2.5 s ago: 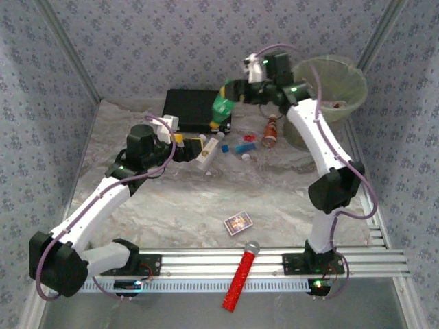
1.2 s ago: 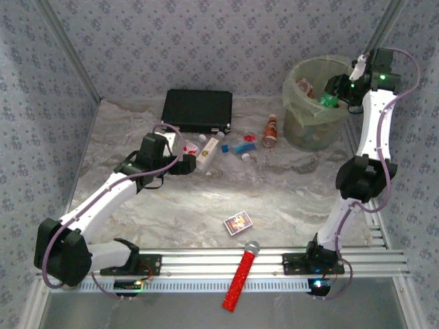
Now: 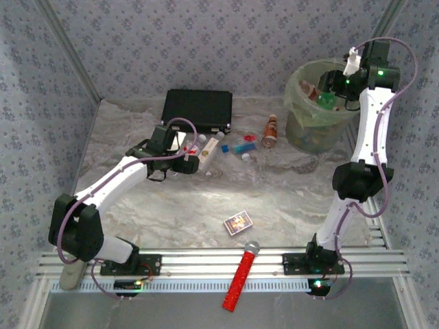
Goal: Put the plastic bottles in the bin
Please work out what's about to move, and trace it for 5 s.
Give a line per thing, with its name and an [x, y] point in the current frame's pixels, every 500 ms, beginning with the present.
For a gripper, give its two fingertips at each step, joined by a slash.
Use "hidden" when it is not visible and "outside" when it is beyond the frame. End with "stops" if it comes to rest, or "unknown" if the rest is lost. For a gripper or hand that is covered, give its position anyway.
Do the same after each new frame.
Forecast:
clear bottle with red and white label: [188, 153] [188, 153] [188, 153] [188, 153] [188, 152] [192, 140] [198, 125] [208, 120] [224, 106] [270, 86] [341, 65]
robot's left gripper: [172, 160]/[194, 164] [172, 160]/[194, 164] [172, 161]/[194, 166] [166, 161]/[186, 165] [170, 171]/[183, 175] [167, 162]/[178, 165] [185, 150]/[196, 153] [196, 148]/[206, 152] [193, 146]/[211, 153] [189, 149]/[209, 156] [188, 151]/[208, 158]
robot's right gripper: [322, 86]/[337, 91] [322, 95]/[331, 98] [321, 80]/[340, 85] [300, 94]/[320, 97] [295, 101]/[315, 104] [269, 101]/[287, 101] [212, 114]/[231, 112] [204, 113]/[219, 112] [208, 109]/[218, 108] [289, 63]/[302, 65] [353, 50]/[368, 55]

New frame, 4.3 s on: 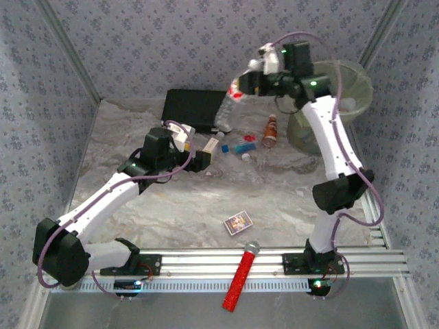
clear bottle with red and white label: [234, 97] [324, 69] [336, 72] [331, 79] [327, 86] [323, 93] stops
bin with green liner: [326, 106] [324, 107] [323, 107] [320, 107] [316, 107] [313, 108] stops
robot's left gripper: [190, 147]/[210, 155] [188, 151]/[209, 158] [186, 152]/[207, 158] [183, 153]/[204, 160] [183, 154]/[204, 161] [183, 155]/[204, 161] [182, 156]/[204, 163] [184, 156]/[206, 163] [190, 157]/[211, 164] [194, 161]/[211, 168] [197, 162]/[208, 166]
robot's right gripper: [238, 84]/[248, 84] [347, 48]/[362, 52] [349, 53]/[362, 57] [340, 61]/[351, 67] [324, 81]/[340, 92] [338, 61]/[356, 71] [331, 74]/[343, 80] [331, 66]/[348, 73] [321, 78]/[344, 86] [302, 112]/[322, 119] [290, 122]/[305, 128]

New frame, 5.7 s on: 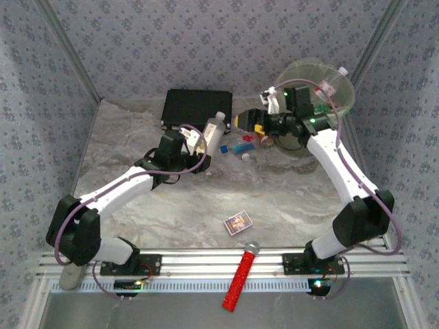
square bottle with white and yellow label: [211, 136] [218, 140] [223, 139] [246, 111] [300, 64] [323, 64] [311, 78] [304, 86] [298, 95] [297, 99] [296, 101]
robot's left gripper: [199, 154]/[209, 158] [210, 154]/[219, 158] [211, 154]/[221, 159] [210, 148]/[229, 159] [205, 152]/[225, 162] [205, 154]/[224, 163] [202, 156]/[222, 165] stops
robot's right gripper: [236, 123]/[252, 127] [223, 124]/[239, 130] [222, 126]/[230, 130] [233, 98]/[242, 101] [312, 45]/[323, 50] [329, 50]/[342, 57] [312, 69]/[324, 74] [309, 71]/[322, 77] [313, 73]/[333, 82] [328, 54]/[340, 60] [302, 85]/[312, 89]

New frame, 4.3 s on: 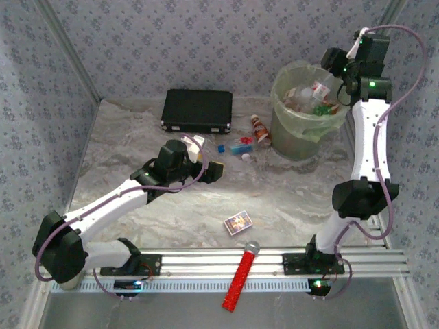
blue-capped bottle with blue label: [237, 146] [237, 146] [237, 146] [237, 146] [237, 146] [237, 145] [231, 140] [224, 134] [217, 130] [221, 127] [243, 100]
robot's left gripper: [201, 157]/[222, 166] [200, 158]/[220, 167] [204, 153]/[225, 160] [211, 136]/[229, 146] [219, 138]/[234, 149] [225, 144]/[237, 153] [225, 147]/[233, 153] [212, 138]/[221, 143] [209, 142]/[219, 146] [206, 143]/[217, 147] [203, 142]/[220, 148]
robot's right gripper: [329, 56]/[344, 63] [301, 85]/[312, 90] [313, 67]/[328, 73] [302, 101]/[318, 107] [294, 133]/[309, 137] [294, 137]/[308, 142] [296, 137]/[310, 142] [282, 128]/[295, 131] [240, 112]/[258, 116] [214, 122]/[229, 125] [217, 119]/[226, 121]

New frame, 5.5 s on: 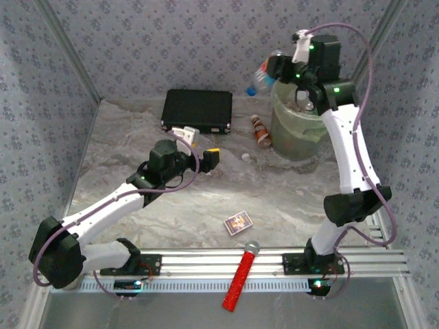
square bottle with white and yellow label: [296, 101] [296, 102] [296, 104] [299, 104] [303, 105] [306, 106] hidden hidden hidden [311, 106] [311, 106]
blue-capped bottle with blue label: [265, 73] [299, 70] [295, 87] [295, 89] [295, 90] [295, 92] [294, 93] stops
robot's left gripper: [197, 142]/[218, 150] [196, 144]/[217, 152] [193, 146]/[214, 153] [193, 146]/[214, 153] [192, 145]/[213, 152] [191, 146]/[212, 153] [194, 150]/[216, 153] [217, 161]/[238, 155] [237, 182]/[257, 174] [244, 183]/[258, 176] [246, 180]/[256, 176]
robot's right gripper: [269, 63]/[281, 64] [301, 57]/[315, 58] [293, 73]/[306, 73] [291, 82]/[303, 83] [296, 71]/[318, 75] [297, 79]/[311, 82] [299, 75]/[315, 77] [303, 83]/[330, 87] [302, 106]/[330, 110] [297, 118]/[322, 122] [294, 123]/[317, 128]

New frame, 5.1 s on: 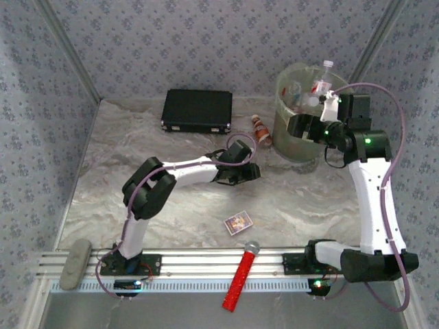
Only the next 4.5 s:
clear unlabelled bottle with white cap: [252, 171] [251, 148] [253, 137] [258, 136] [284, 111] [316, 98] [336, 98] [332, 105] [329, 106] hidden
robot's left gripper: [247, 179]/[257, 176] [245, 159]/[252, 159] [253, 151]/[259, 153] [252, 151]/[259, 153] [247, 150]/[260, 154] [235, 161]/[249, 165] [233, 162]/[248, 165] [232, 162]/[247, 165] [232, 162]/[247, 165] [222, 162]/[239, 164]
robot's right gripper: [292, 124]/[315, 129] [271, 123]/[290, 128] [253, 122]/[269, 128] [251, 126]/[259, 129] [273, 101]/[280, 104] [345, 69]/[355, 73] [338, 80]/[348, 83] [324, 92]/[339, 97] [328, 76]/[351, 82] [281, 87]/[305, 85]

